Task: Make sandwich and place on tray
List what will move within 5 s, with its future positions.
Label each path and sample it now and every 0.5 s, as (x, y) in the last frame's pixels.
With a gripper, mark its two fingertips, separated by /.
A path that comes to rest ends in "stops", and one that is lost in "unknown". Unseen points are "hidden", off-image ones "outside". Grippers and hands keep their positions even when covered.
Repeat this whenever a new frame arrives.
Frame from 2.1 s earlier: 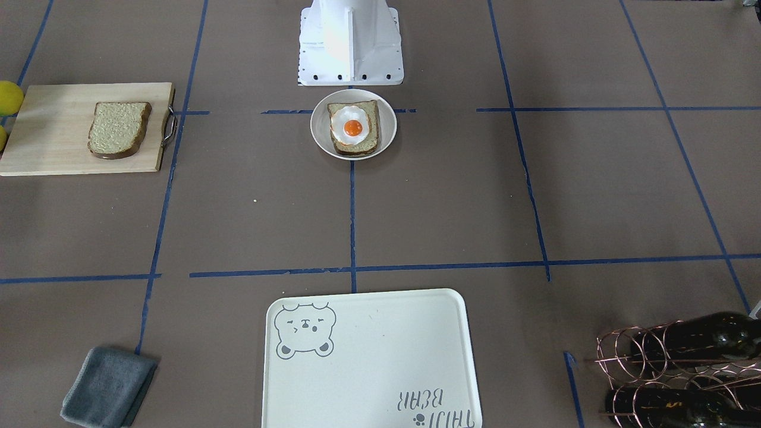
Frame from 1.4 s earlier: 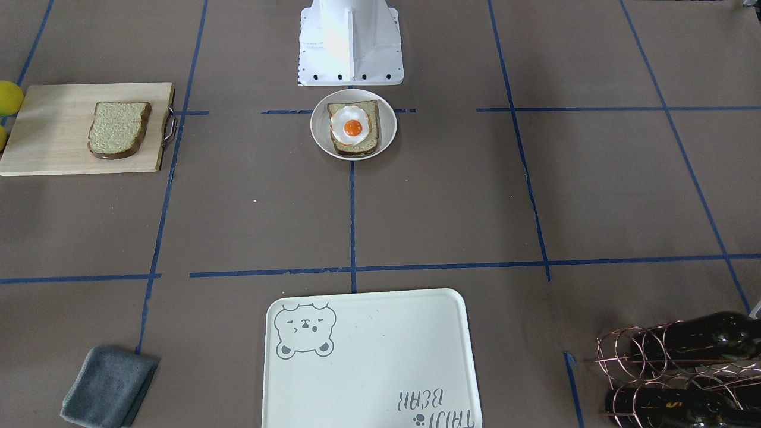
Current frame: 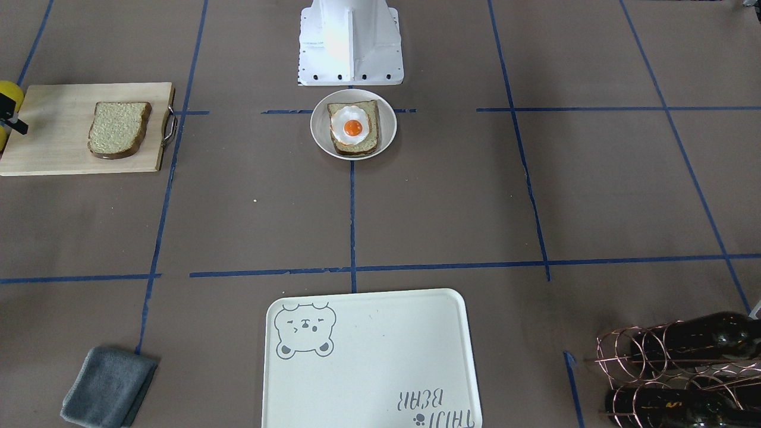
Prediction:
plain bread slice: (119, 130) (119, 130) (119, 130) (119, 130) (119, 130) (121, 129) (125, 127) (136, 120) (171, 122) (228, 123) (295, 119)
robot's right gripper: (25, 132)/outside (83, 128)/(47, 139) (102, 128)/(75, 138) (105, 127)/(85, 135) (104, 128)/(87, 134) (104, 129)/(92, 133) (101, 130)/(100, 131) (111, 120)/(110, 120) (137, 118)/(136, 118) (227, 125)/(226, 126) (322, 113)/(322, 114)

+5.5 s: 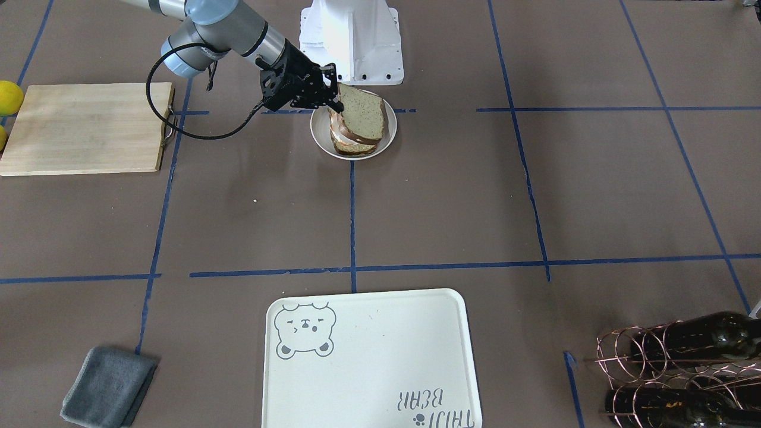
robot's left gripper: outside outside outside outside outside outside outside/(726, 131) (632, 133)/(589, 111) (499, 122)/(461, 111) (430, 131)/(396, 125) (415, 135)/(388, 130)
robot's right gripper: (343, 111)/(343, 111) (341, 114)/(339, 115) (336, 119)/(308, 132) (280, 156)/(241, 166) (167, 186)/(121, 197) (18, 172)/outside outside outside outside stops

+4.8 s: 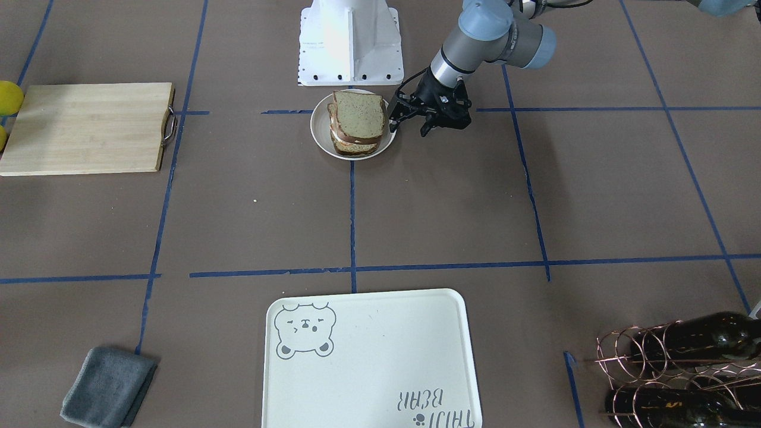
plain bread slice: (359, 117) (359, 117) (357, 117) (355, 120) (357, 132) (368, 172) (365, 238) (360, 307) (360, 350) (367, 354) (372, 358)
round white plate: (353, 124) (353, 124) (351, 124) (350, 127) (353, 140) (363, 184) (362, 251) (359, 320) (359, 362) (361, 365) (363, 367)
bread slice with egg topping: (353, 127) (353, 127) (351, 128) (350, 131) (354, 144) (363, 187) (363, 255) (361, 324) (360, 367) stops
fried egg: (351, 125) (351, 125) (349, 125) (348, 128) (350, 141) (360, 184) hidden hidden hidden hidden (359, 372)
robot's left gripper: (420, 136)/(390, 131) (406, 132)/(388, 128) (395, 129)/(382, 127) (388, 128)/(386, 128) (393, 139)/(391, 139) (409, 175)/(407, 174) (410, 252)/(408, 252) (401, 319)/(399, 319) (414, 347)/(405, 349) (441, 354)/(399, 356) (493, 305)/(447, 301)

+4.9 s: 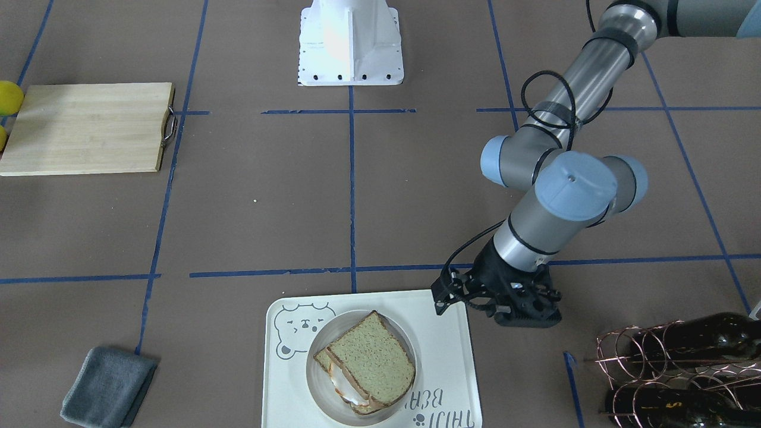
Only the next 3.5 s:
robot's left gripper: (483, 318)/(436, 315) (565, 219)/(520, 208) (726, 156)/(675, 144) outside outside outside stops

